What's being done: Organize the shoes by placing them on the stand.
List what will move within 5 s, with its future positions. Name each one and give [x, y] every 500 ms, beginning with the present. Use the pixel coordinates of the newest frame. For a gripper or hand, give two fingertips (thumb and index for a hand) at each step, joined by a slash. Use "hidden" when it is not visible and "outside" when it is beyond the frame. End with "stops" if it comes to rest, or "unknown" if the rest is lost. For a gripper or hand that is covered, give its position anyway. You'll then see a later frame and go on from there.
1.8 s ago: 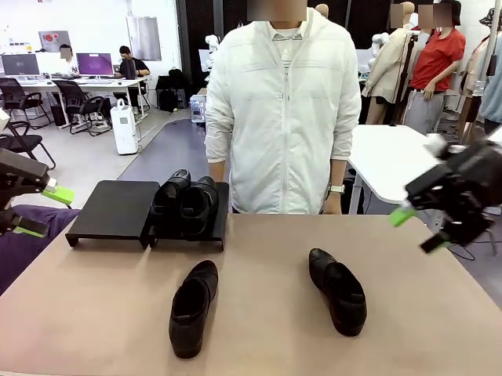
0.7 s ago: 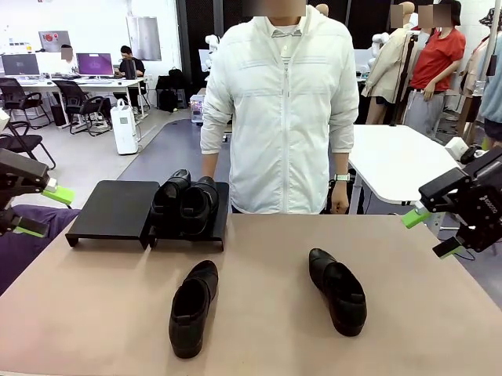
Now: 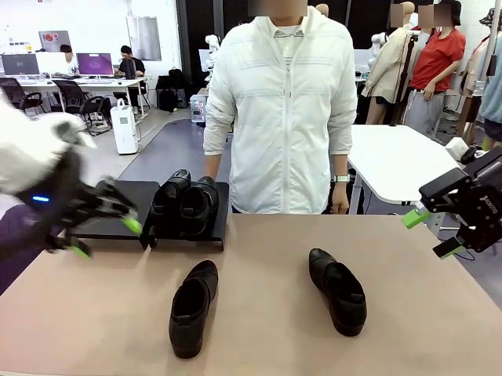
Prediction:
black leather shoe: [193, 309] [193, 309] [193, 309] [193, 309] [193, 309] [193, 309] [193, 309] [194, 307] [170, 287] [83, 274] [67, 274]
hand on the right: [333, 213]/[339, 219] [333, 214]/[338, 219] [333, 214]/[338, 219] [333, 214]/[338, 219] [333, 214]/[339, 219] [335, 215]/[340, 220] [340, 218]/[345, 224] [336, 220]/[341, 226] [328, 222]/[333, 228] [325, 223]/[330, 230] [323, 222]/[329, 229]
robot's left gripper: [128, 224]/[84, 248] [209, 252]/[167, 264] [206, 263]/[163, 273] [218, 286]/[179, 290] [229, 298]/[190, 300] [223, 303]/[196, 304] [213, 305]/[207, 305] [209, 303]/[208, 303] [179, 280]/[178, 280] [91, 267]/[89, 268] [74, 267]/[73, 267]

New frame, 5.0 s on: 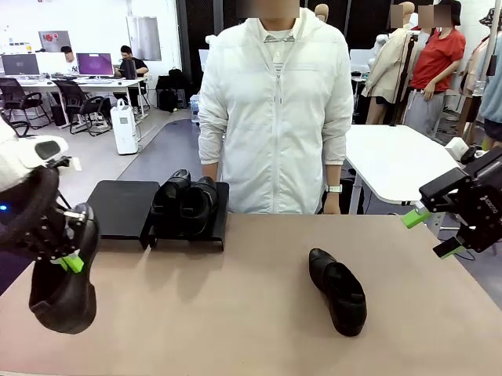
black leather shoe: [67, 274] [43, 239] [38, 199] [74, 179] [74, 181] [87, 187] [94, 195] [96, 198] stops
robot's left gripper: [74, 267]/[73, 267] [64, 255]/[62, 256] [31, 177]/[30, 177] [74, 177]/[73, 177] [76, 179]/[75, 179] [93, 187]/[92, 187] [97, 190]/[95, 189] [104, 188]/[89, 186] [110, 176]/[81, 174] [75, 189]/[54, 198] [32, 194]/[20, 214]

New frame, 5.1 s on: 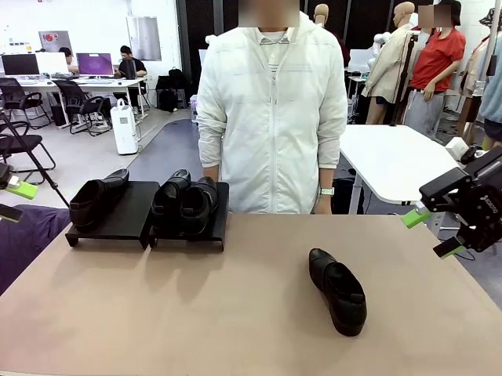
black leather shoe: [339, 291] [339, 291] [339, 291] [339, 291] [339, 291] [339, 291] [339, 291] [339, 291] [342, 285] [344, 279] [391, 264]
robot's right gripper: [436, 254]/[407, 224] [436, 254]/[407, 224] [436, 254]/[407, 224] [354, 244]/[315, 239] [354, 239]/[315, 239] [356, 275]/[317, 276] [347, 297]/[309, 297] [333, 297]/[309, 296] [324, 294]/[320, 294] [335, 278]/[333, 278] [376, 264]/[374, 264]

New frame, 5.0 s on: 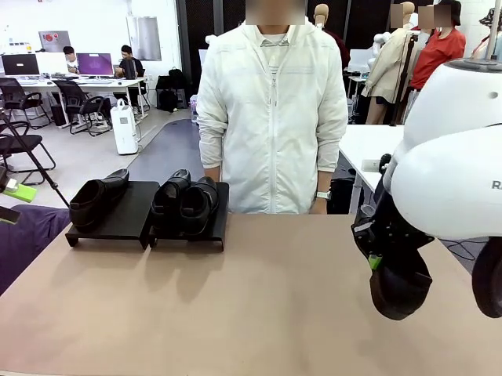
black leather shoe: [391, 264] [381, 269] [294, 284] [239, 296] [230, 303] [225, 307] stops
robot's right gripper: [376, 264]/[374, 264] [365, 270]/[363, 270] [250, 295]/[248, 295] [222, 294]/[220, 294] [214, 301]/[211, 300] [220, 294]/[199, 291] [282, 282]/[238, 275] [417, 272]/[384, 242] [447, 268]/[417, 232] stops

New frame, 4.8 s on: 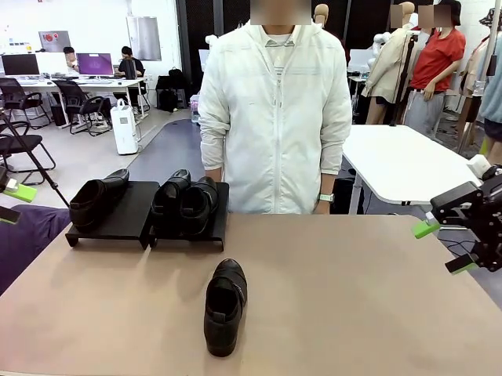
black leather shoe: [225, 307] [225, 307] [225, 307] [225, 307] [226, 306] [228, 303] [225, 304] [225, 304] [222, 304] [218, 304] [195, 285]
robot's left gripper: [31, 197]/[17, 215] [78, 220]/[53, 233] [198, 274]/[162, 272] [208, 273]/[172, 271] [229, 282]/[192, 287] [225, 283]/[188, 288] [217, 299]/[178, 299] [216, 308]/[184, 307] [209, 309]/[197, 309] [204, 307]/[202, 307] [183, 285]/[180, 284]

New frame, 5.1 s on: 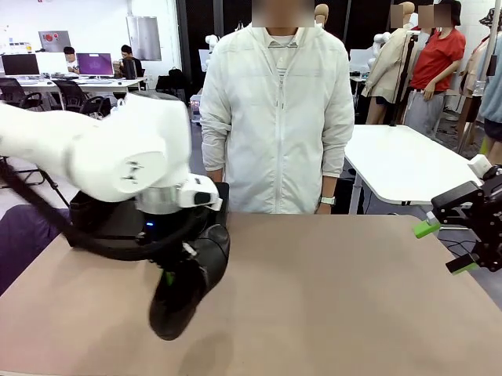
black leather shoe: [189, 280] [96, 255] [100, 223] [103, 190] [108, 165] [110, 165] [117, 167] [123, 175] [126, 185] [128, 196] [128, 196]
hand on the right: [315, 232]/[321, 238] [314, 232]/[319, 238] [312, 232]/[318, 238] [311, 231]/[316, 238] [310, 231]/[315, 237] [312, 231]/[317, 237] [312, 230]/[317, 237] [310, 229]/[316, 235] [306, 228]/[311, 234] [301, 226]/[307, 233] [301, 226]/[306, 232]
robot's left gripper: [172, 281]/[170, 280] [78, 260]/[76, 259] [61, 259]/[60, 258] [62, 220]/[60, 219] [92, 168]/[91, 168] [94, 169]/[93, 170] [101, 172]/[100, 172] [111, 182]/[110, 182] [114, 192]/[112, 192] [121, 189]/[108, 190] [122, 178]/[99, 179]

